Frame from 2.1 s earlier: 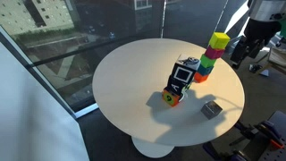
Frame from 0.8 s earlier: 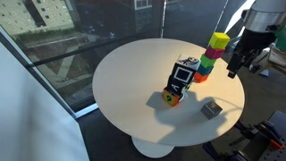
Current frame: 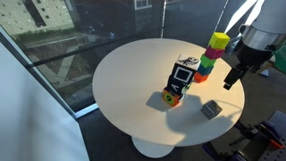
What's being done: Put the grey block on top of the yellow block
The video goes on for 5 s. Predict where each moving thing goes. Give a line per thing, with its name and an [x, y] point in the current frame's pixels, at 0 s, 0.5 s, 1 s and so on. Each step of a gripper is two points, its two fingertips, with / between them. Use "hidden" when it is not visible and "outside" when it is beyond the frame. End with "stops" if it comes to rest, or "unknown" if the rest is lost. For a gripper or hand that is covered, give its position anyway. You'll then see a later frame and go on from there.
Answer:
grey block: [211, 110] [211, 110] [211, 110] [211, 110] [212, 110] [213, 109] [214, 106] [218, 97] [220, 86] [222, 73] [226, 60]
gripper: [239, 78]/[227, 88] [235, 87]/[222, 97] [233, 92]/[219, 102] [228, 98]/[215, 107] [224, 103]/[211, 112] [221, 106]/[211, 114] [223, 106]/[215, 112] [227, 98]/[218, 102] [229, 85]/[219, 89] [231, 73]/[221, 77] [235, 58]/[224, 62]

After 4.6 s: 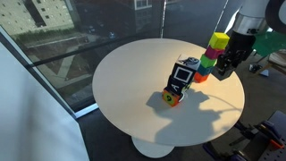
grey block: [223, 71] [227, 57] [232, 46] [233, 44] [233, 44] [232, 41] [230, 32] [227, 26] [225, 25] [223, 26] [221, 27]
gripper: [232, 70]/[221, 74] [236, 55]/[225, 59] [241, 44]/[229, 48] [243, 42]/[231, 45] [243, 42]/[231, 45] [243, 40]/[230, 43] [242, 29]/[229, 32] [240, 25]/[226, 28] [236, 23]/[223, 25] [234, 24]/[221, 26] [231, 26]/[218, 27]

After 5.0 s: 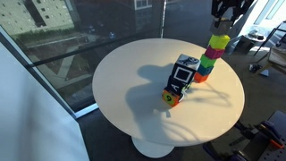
gripper: [231, 26]/[218, 27] [232, 25]/[219, 26] [232, 25]/[219, 26] [231, 27]/[218, 28] [231, 28]/[218, 28] [236, 25]/[214, 26] [237, 22]/[215, 23] [238, 18]/[217, 18] [249, 12]/[225, 13] [259, 4]/[235, 5] outside

